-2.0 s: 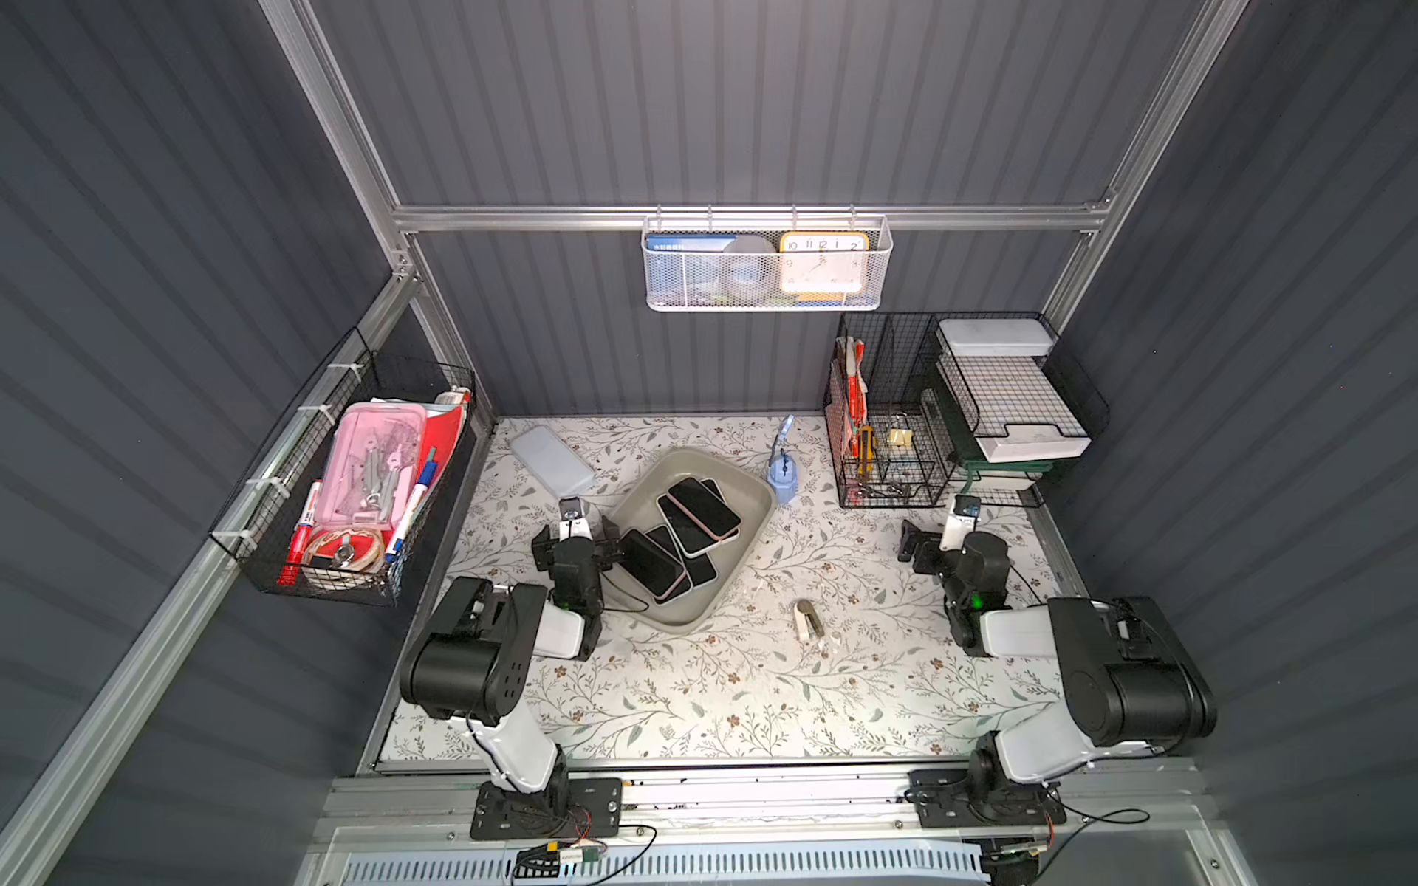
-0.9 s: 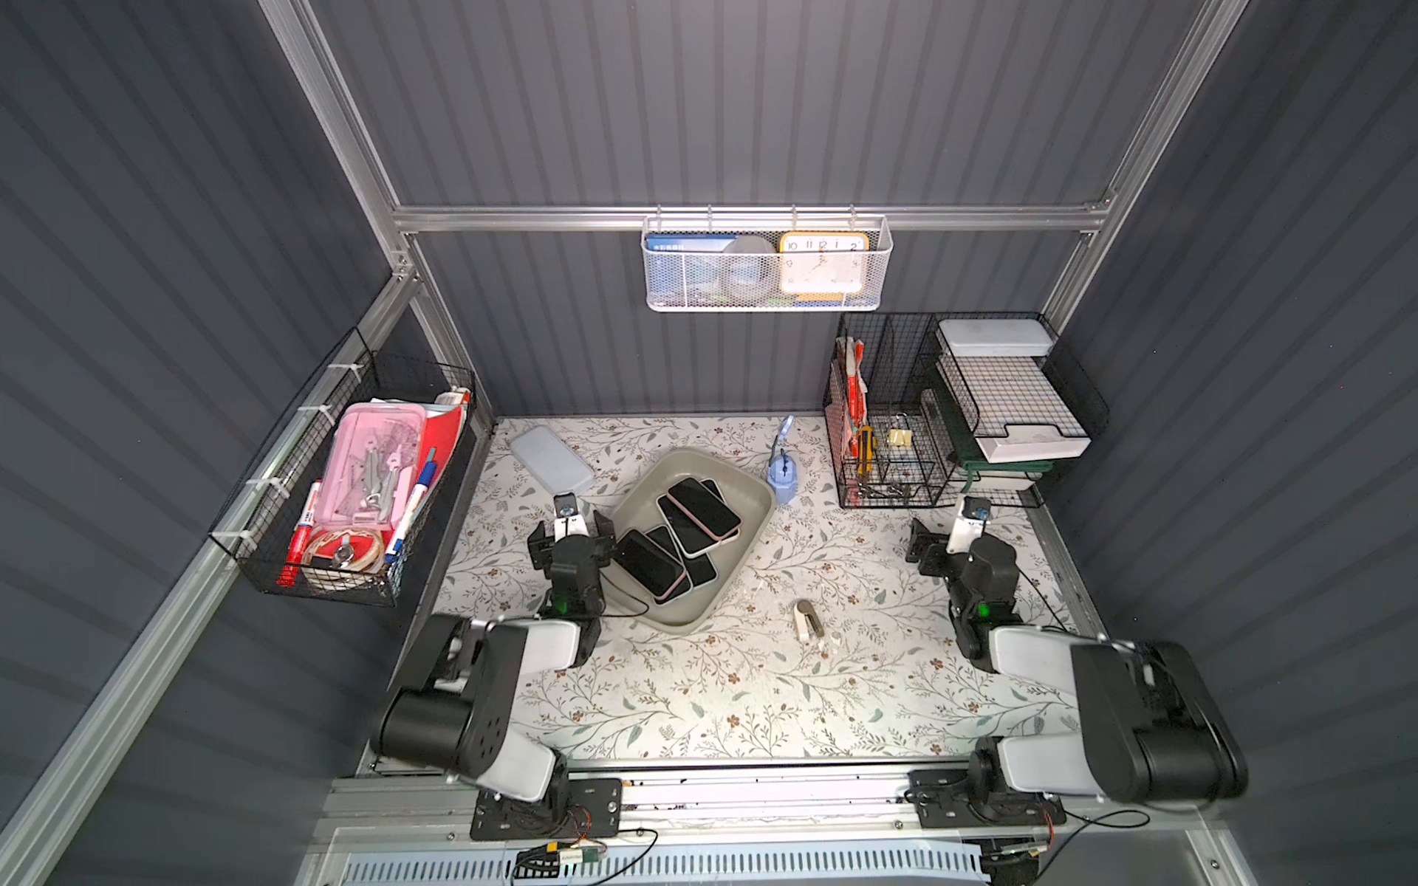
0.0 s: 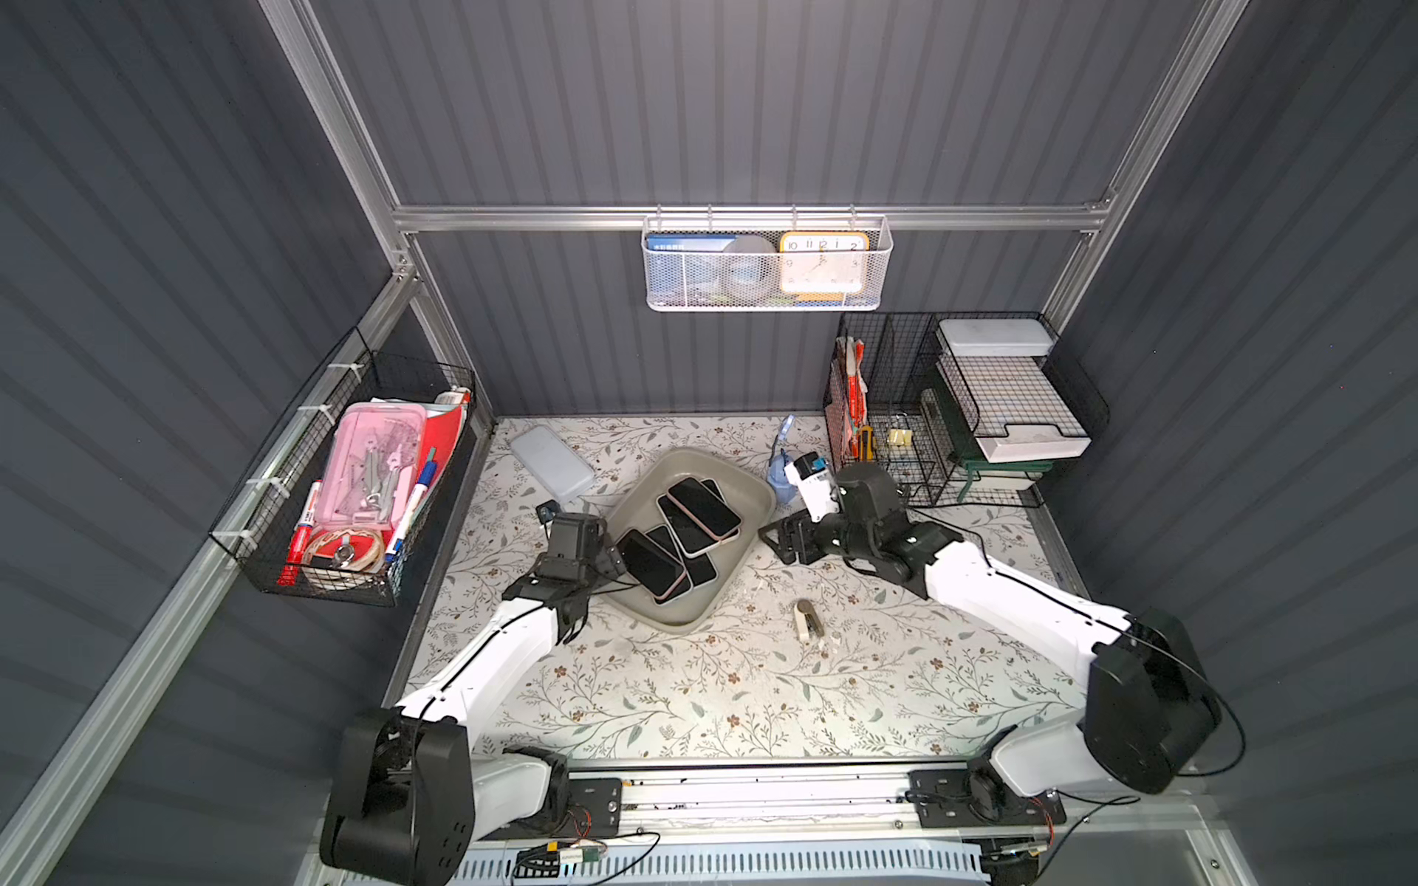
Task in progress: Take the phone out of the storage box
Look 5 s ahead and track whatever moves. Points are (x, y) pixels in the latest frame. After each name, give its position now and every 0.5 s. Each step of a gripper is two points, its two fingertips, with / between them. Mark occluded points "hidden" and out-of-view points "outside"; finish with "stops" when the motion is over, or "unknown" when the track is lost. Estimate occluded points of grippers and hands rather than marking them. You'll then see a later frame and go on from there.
black phone with cream case: (711, 509) (711, 509) (711, 516) hidden hidden hidden hidden hidden (722, 540) stops
left gripper: (592, 554)/(618, 571) (598, 567)/(614, 583) (594, 578)/(609, 585) (594, 590)/(609, 592) (594, 602)/(609, 599) stops
right gripper: (784, 563)/(762, 532) (713, 565)/(707, 536) (709, 569)/(705, 540) (700, 583)/(694, 552) (691, 599)/(683, 564) (687, 605)/(678, 569) stops

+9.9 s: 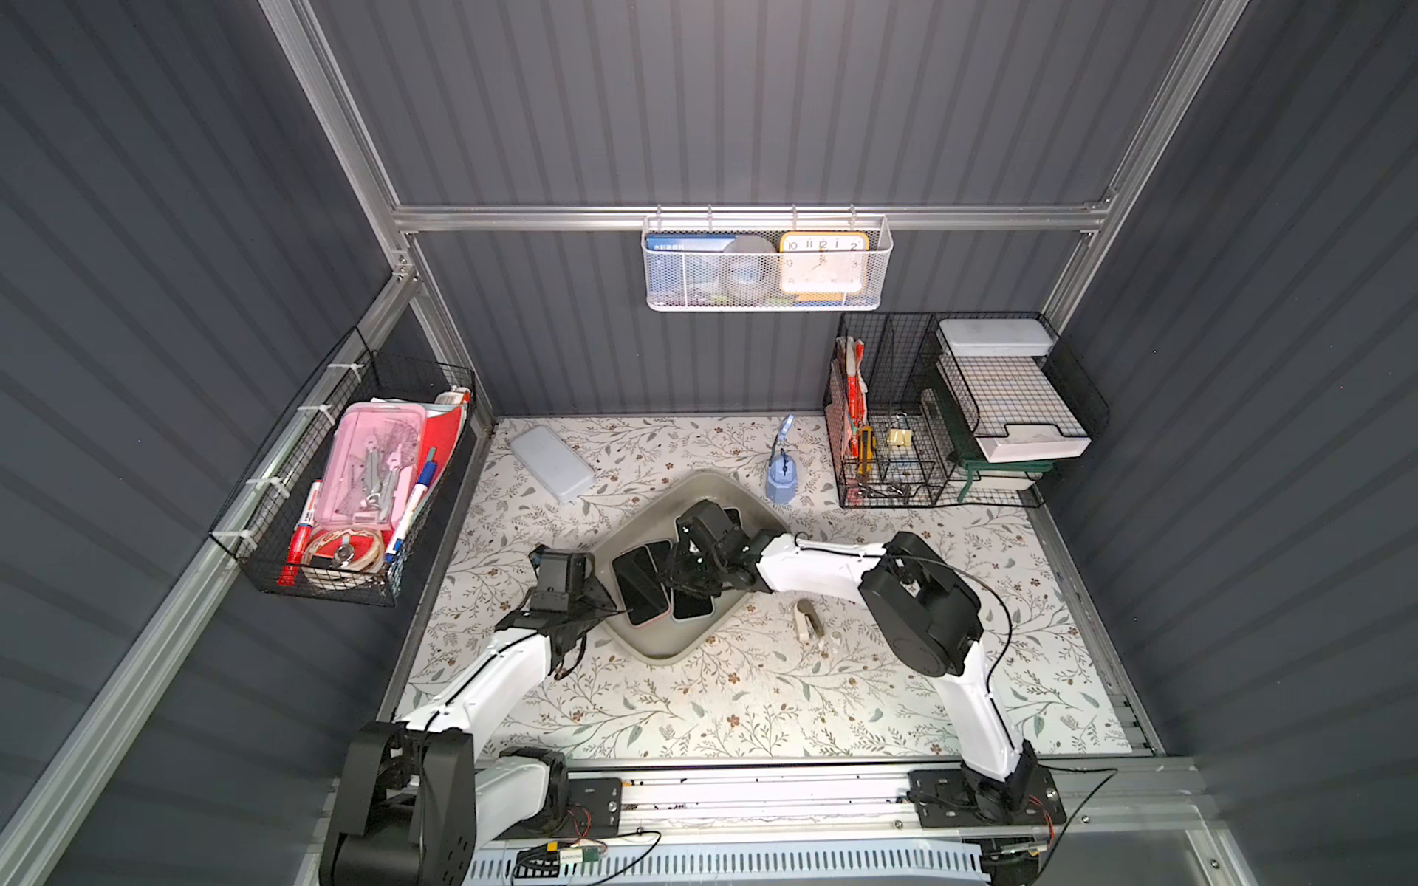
black phone with green case: (651, 580) (645, 579) (641, 579) (638, 580) (637, 579) (635, 577) (635, 572) (639, 573) (646, 574) (660, 572) (686, 566)
right gripper: (669, 591)/(665, 571) (661, 587)/(658, 568) (655, 585)/(653, 566) (649, 585)/(649, 565) (647, 584)/(647, 562) (644, 581)/(644, 560) (636, 569)/(634, 552) (643, 572)/(640, 554) (653, 577)/(651, 558) (662, 577)/(661, 559) (688, 570)/(690, 552)

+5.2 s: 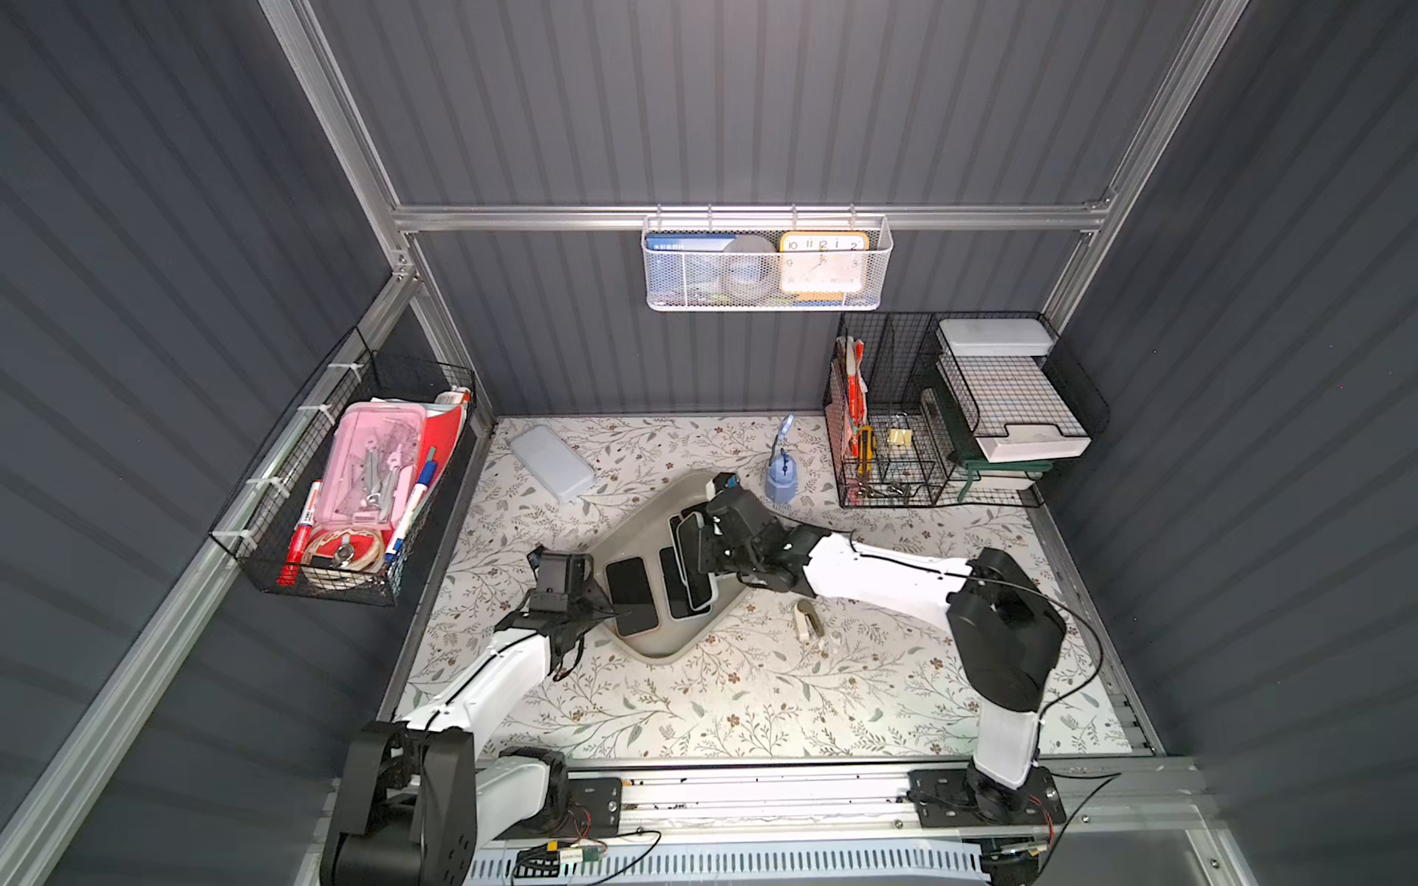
black phone with green case: (696, 563) (814, 555) (853, 567) stops
black phone with pink case: (711, 534) (711, 534) (711, 534) (711, 534) (711, 534) (711, 534) (711, 534) (711, 534) (714, 534) (719, 533) (741, 532)
right gripper: (700, 567)/(702, 549) (822, 549)/(820, 533) (868, 556)/(865, 540) (865, 559)/(862, 540) (863, 569)/(855, 538) (823, 567)/(811, 536) (757, 569)/(740, 540) (720, 568)/(701, 539) (717, 562)/(699, 534) (720, 556)/(705, 530) (741, 554)/(726, 527)

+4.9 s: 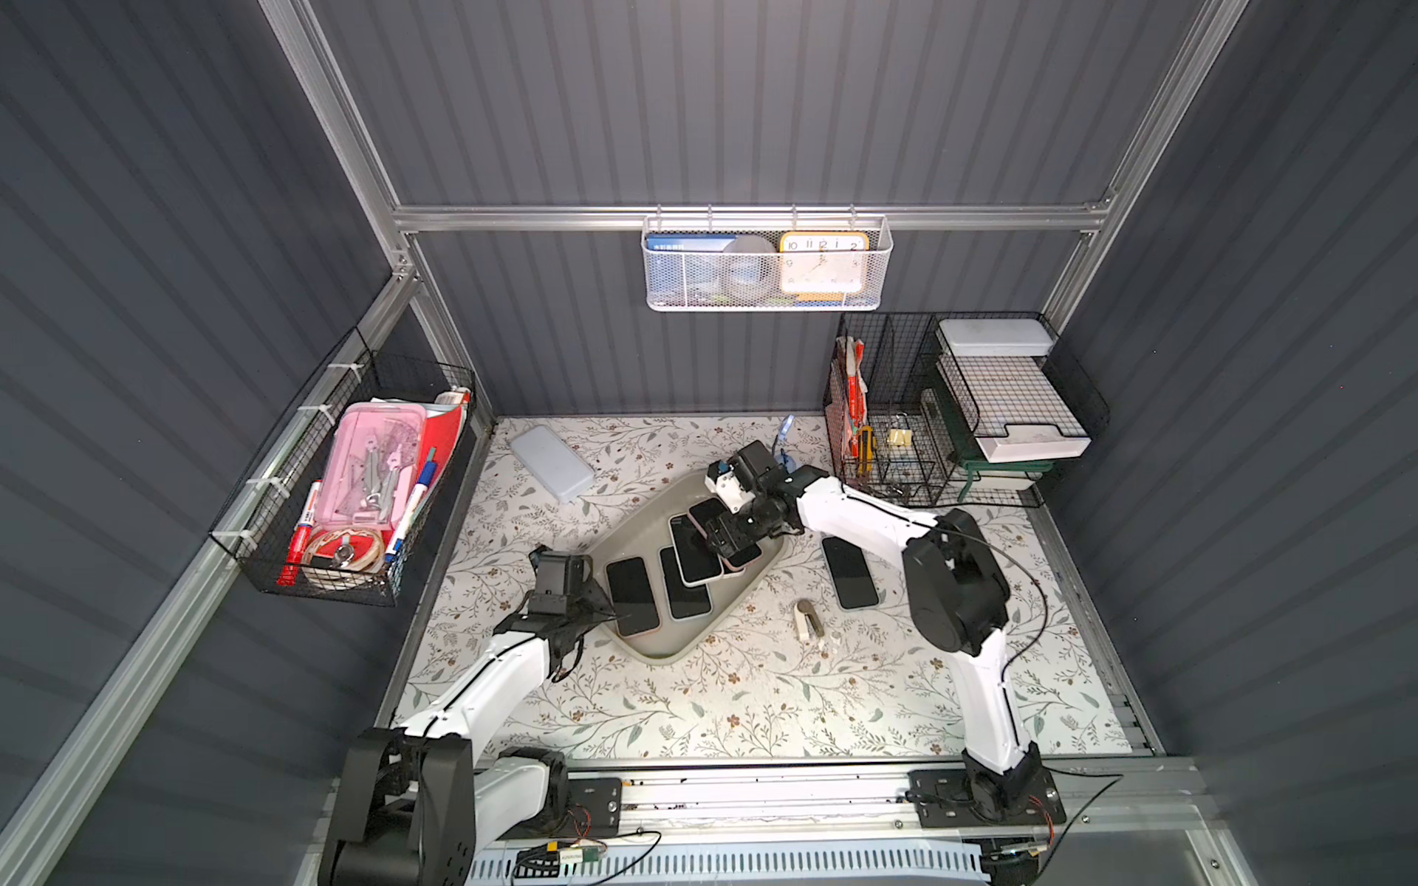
black phone with pink case: (724, 532) (809, 534) (902, 556) stops
right gripper: (727, 554)/(711, 527) (800, 556)/(787, 527) (882, 569)/(875, 534) (876, 569)/(868, 536) (873, 569)/(866, 535) (859, 569)/(851, 531) (788, 570)/(782, 534) (716, 576)/(751, 556) (686, 578)/(736, 565) stops

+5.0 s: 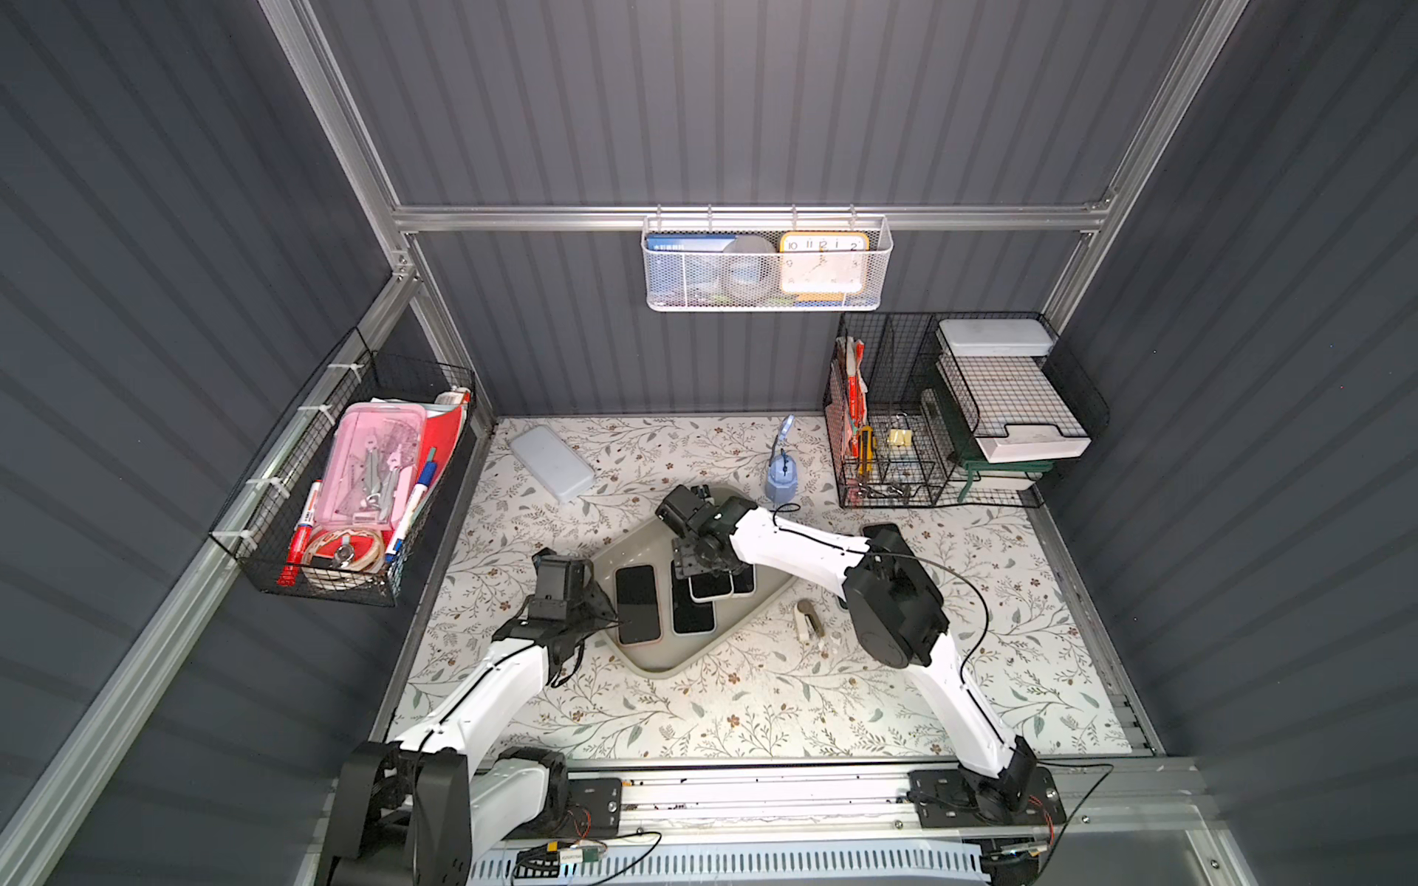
black phone with white case: (705, 565) (711, 560) (793, 547) (882, 560) (931, 560) (939, 551) stops
right gripper: (682, 576)/(731, 565) (687, 571)/(738, 560) (771, 554)/(820, 545) (861, 568)/(907, 556) (911, 564)/(955, 554) (917, 555)/(963, 546) (914, 550)/(962, 541) (911, 548)/(966, 538) (881, 554)/(900, 528) (829, 558)/(834, 531) (774, 558)/(799, 544)

